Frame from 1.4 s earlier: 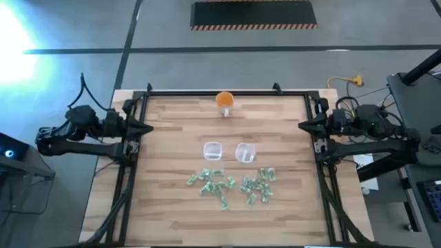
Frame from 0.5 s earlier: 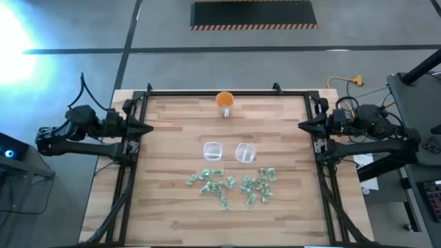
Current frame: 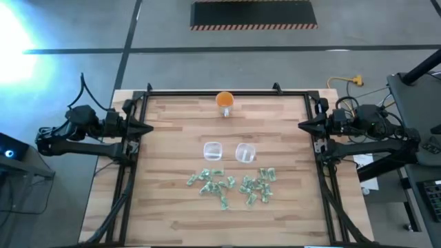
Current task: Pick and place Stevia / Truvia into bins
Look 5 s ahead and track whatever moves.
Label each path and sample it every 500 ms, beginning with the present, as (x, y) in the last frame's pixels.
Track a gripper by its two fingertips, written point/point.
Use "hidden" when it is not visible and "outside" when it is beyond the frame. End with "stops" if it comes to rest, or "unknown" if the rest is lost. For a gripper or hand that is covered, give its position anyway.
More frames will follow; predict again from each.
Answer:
robot's left gripper: (160, 129)/(160, 129) (160, 129)/(160, 129) (160, 129)/(160, 129) (160, 129)/(160, 129) (160, 129)/(160, 129) (160, 127)/(160, 127) (159, 125)/(159, 125) (175, 131)/(175, 131) (196, 138)/(196, 138) (202, 152)/(202, 152) (205, 160)/(205, 160)
robot's right gripper: (297, 126)/(297, 125) (297, 126)/(297, 126) (297, 126)/(297, 125) (290, 124)/(289, 124) (286, 127)/(286, 126) (282, 130)/(282, 130) (270, 135)/(270, 134) (269, 136)/(269, 135) (275, 138)/(275, 137) (270, 142)/(270, 142) (270, 154)/(270, 153)

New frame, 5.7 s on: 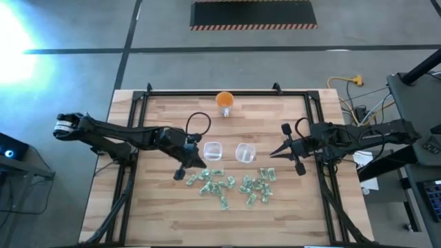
robot's left gripper: (206, 166)/(206, 166) (206, 169)/(206, 169) (208, 165)/(208, 165) (202, 154)/(202, 154) (200, 170)/(200, 170) (197, 173)/(197, 179) (190, 174)/(190, 180) (190, 172)/(191, 179) (190, 173)/(191, 179) (192, 175)/(193, 181) (193, 178)/(193, 181)
robot's right gripper: (270, 156)/(270, 156) (270, 156)/(270, 156) (270, 156)/(270, 156) (270, 156)/(270, 156) (271, 158)/(270, 157) (273, 170)/(270, 164) (270, 175)/(269, 171) stops

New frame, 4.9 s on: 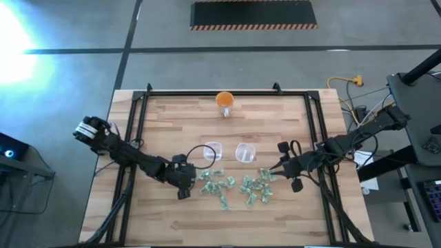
green sweetener packet: (193, 180) hidden hidden hidden (214, 149) stops
robot's left gripper: (193, 177)/(194, 182) (195, 178)/(195, 178) (202, 153)/(202, 153) (210, 144)/(210, 144) (214, 147)/(214, 147) (213, 145)/(214, 151) stops

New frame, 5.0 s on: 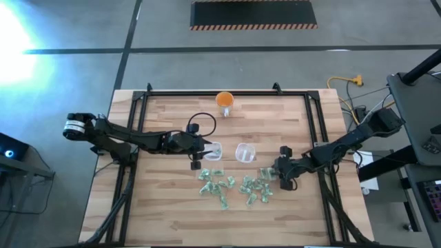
green sweetener packet: (271, 174) (271, 174) (271, 174) (267, 164) (259, 152) (249, 153) (247, 153) (244, 154) stops
robot's left gripper: (211, 143)/(212, 150) (211, 143)/(212, 150) (211, 143)/(212, 150) (211, 143)/(212, 150) (211, 143)/(212, 150) (211, 143)/(212, 150) (211, 143)/(212, 150) (211, 143)/(212, 150) (212, 147)/(212, 154) (208, 164)/(207, 171) (204, 166)/(204, 172)
robot's right gripper: (272, 173)/(272, 168) (272, 173)/(272, 170) (272, 171)/(272, 171) (269, 159)/(269, 159) (261, 147)/(261, 147) (249, 152)/(249, 152) (246, 147)/(246, 147) (245, 150)/(245, 146) (249, 156)/(248, 151) (256, 168)/(255, 164) (264, 164)/(264, 160)

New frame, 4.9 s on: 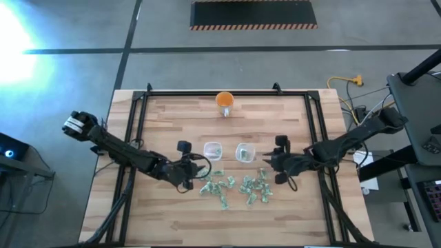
green sweetener packet: (204, 174) (204, 174) (204, 174) (204, 174) (205, 174) (205, 174) (206, 174) (208, 166) (209, 159) (211, 154) (212, 153)
green sweetener packet: (209, 176) (209, 176) (209, 176) (209, 176) (210, 175) (210, 174) (210, 174) (212, 167) (214, 160) (215, 155) (215, 154)
robot's left gripper: (204, 159)/(204, 165) (208, 177)/(206, 184) (201, 164)/(201, 171) (204, 173)/(203, 180) (206, 170)/(205, 176) (207, 171)/(206, 178) (206, 172)/(206, 176) (206, 173)/(206, 173) (210, 162)/(210, 162) (211, 150)/(211, 150) (211, 148)/(211, 152)
robot's right gripper: (263, 159)/(263, 156) (265, 189)/(263, 186) (269, 166)/(269, 163) (267, 167)/(267, 164) (266, 167)/(266, 164) (266, 167)/(266, 164) (266, 167)/(266, 164) (266, 167)/(266, 164) (266, 167)/(266, 164) (266, 167)/(265, 165) (267, 171)/(267, 169)

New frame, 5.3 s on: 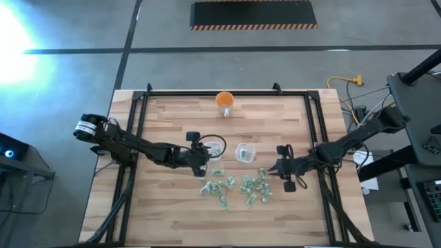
green sweetener packet: (263, 174) (262, 174) (262, 174) (261, 173) (261, 173) (255, 163) (249, 154) stops
robot's left gripper: (210, 147)/(211, 153) (211, 148)/(211, 153) (211, 148)/(211, 154) (211, 149)/(211, 154) (211, 149)/(211, 154) (211, 149)/(211, 154) (211, 149)/(211, 154) (210, 150)/(211, 155) (208, 160)/(208, 166) (204, 171)/(203, 177) (203, 168)/(204, 173)
robot's right gripper: (268, 174)/(268, 172) (267, 173)/(267, 168) (263, 172)/(263, 166) (262, 172)/(262, 167) (262, 169)/(262, 169) (256, 163)/(256, 163) (248, 151)/(248, 151) (247, 152)/(247, 148) (249, 155)/(249, 150) (255, 165)/(254, 160) (255, 166)/(255, 161)

